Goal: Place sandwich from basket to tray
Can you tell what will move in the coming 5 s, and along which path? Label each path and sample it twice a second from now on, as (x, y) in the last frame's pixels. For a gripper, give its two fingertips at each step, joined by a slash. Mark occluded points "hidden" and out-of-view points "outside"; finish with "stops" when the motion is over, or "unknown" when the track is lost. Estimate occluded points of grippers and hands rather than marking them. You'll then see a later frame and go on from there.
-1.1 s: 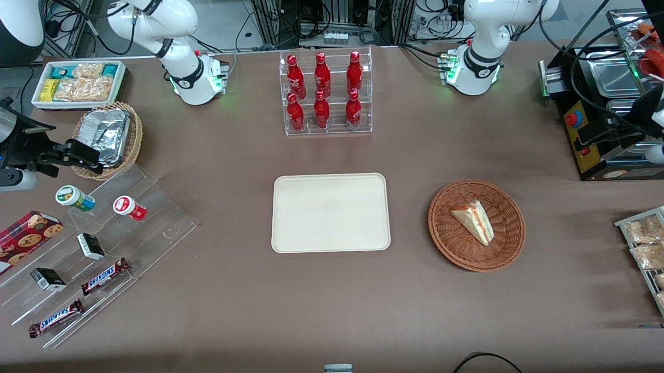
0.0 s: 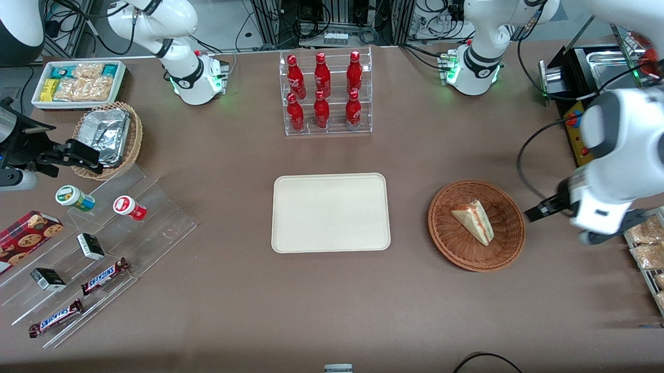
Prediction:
triangular sandwich: (473, 221) (473, 221) (473, 221) (473, 221) (476, 220) (465, 215) (408, 221) (353, 226) (345, 222) stops
gripper: (529, 215)/(560, 200) (486, 233)/(506, 212) (473, 228)/(491, 207) (466, 221)/(484, 202) (473, 215)/(481, 208) (465, 200)/(469, 197) (403, 204)/(407, 202) (350, 208)/(355, 207) (343, 206)/(348, 206) (343, 208)/(350, 207) (332, 209)/(358, 205)

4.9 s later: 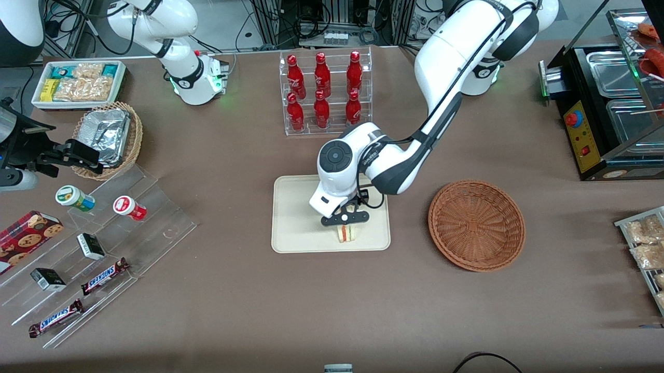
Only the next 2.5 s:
gripper: (334, 210)/(356, 207) (358, 199)/(391, 190) (449, 176)/(490, 168) (511, 161)/(555, 157) (536, 142)/(581, 139) (558, 133)/(601, 130)

